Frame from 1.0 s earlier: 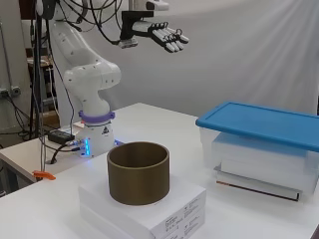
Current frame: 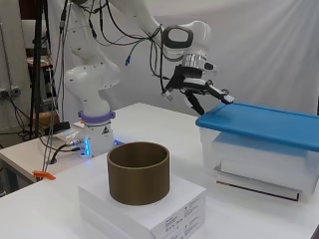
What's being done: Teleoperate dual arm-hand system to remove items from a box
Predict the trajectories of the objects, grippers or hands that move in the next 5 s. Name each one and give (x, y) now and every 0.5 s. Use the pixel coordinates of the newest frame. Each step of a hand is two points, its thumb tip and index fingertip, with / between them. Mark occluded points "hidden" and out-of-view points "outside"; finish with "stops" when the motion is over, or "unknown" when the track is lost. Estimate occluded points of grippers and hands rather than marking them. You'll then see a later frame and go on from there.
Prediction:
blue plastic lid: (273, 125) (275, 117) (277, 109) (281, 107) (253, 92) (194, 70) (159, 130) stops
red snack packet: hidden hidden (258, 133) (258, 133) (258, 133) (258, 133) (258, 133) (258, 133) (258, 133) (253, 127) (223, 96)
five-fingered robot hand: (202, 113)/(232, 101) (207, 96)/(233, 87) (215, 81)/(238, 75) (235, 72)/(264, 70) (237, 56)/(253, 47) (176, 35)/(191, 26) (183, 49)/(211, 45) (225, 79)/(249, 82) (243, 108)/(269, 111) (252, 121)/(274, 126) (223, 92)/(239, 95)

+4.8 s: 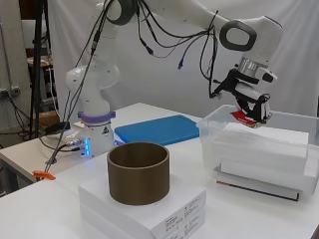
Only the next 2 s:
red snack packet: (246, 119) (188, 62) (125, 78) hidden hidden
five-fingered robot hand: (248, 115)/(263, 121) (185, 56)/(202, 57) (121, 74)/(135, 74) (123, 102)/(142, 103) (142, 133)/(166, 136)

